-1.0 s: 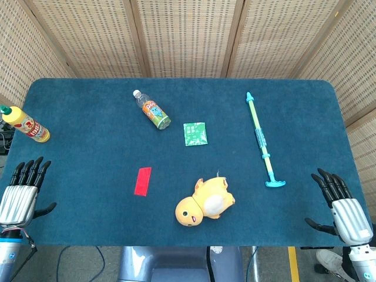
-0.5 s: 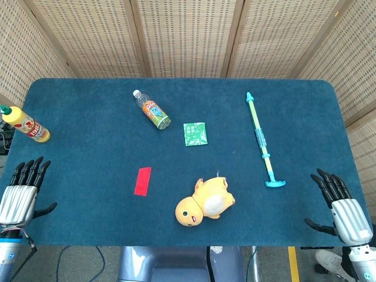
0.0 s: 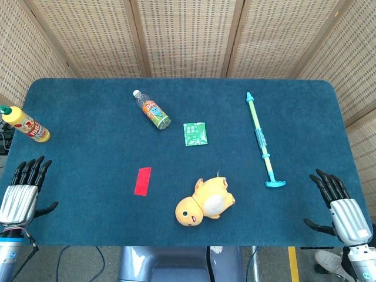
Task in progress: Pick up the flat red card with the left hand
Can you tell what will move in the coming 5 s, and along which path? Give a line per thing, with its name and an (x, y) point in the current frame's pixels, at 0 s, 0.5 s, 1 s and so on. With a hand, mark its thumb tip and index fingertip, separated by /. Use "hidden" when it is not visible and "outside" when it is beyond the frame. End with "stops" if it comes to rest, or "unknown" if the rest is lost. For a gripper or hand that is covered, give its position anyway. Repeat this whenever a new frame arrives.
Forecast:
left robot hand: (58, 203)/(51, 160) (62, 205)/(58, 163) (80, 205)/(81, 164) (106, 201)/(113, 166) (122, 199)/(132, 168) (130, 198)/(140, 169) (134, 197)/(144, 168) (138, 195)/(149, 169) (140, 194)/(152, 170) (141, 190)/(152, 166) (138, 186)/(148, 162)
right robot hand: (304, 220)/(310, 175) (305, 220)/(311, 176) (305, 220)/(311, 175) (306, 220)/(312, 174) (307, 219)/(314, 174) (307, 219)/(315, 173) (308, 219)/(315, 173) (309, 218)/(317, 172) stops

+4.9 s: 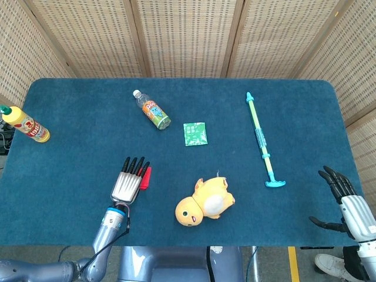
left robot hand: (139, 186)/(149, 162) (137, 186)/(147, 162) (136, 191)/(145, 166) (135, 196)/(145, 169) (137, 194)/(147, 169) (139, 191)/(148, 169) (141, 187)/(145, 177) (140, 186)/(144, 178) (140, 185)/(143, 178) (140, 184)/(143, 177) (140, 177)/(143, 170)

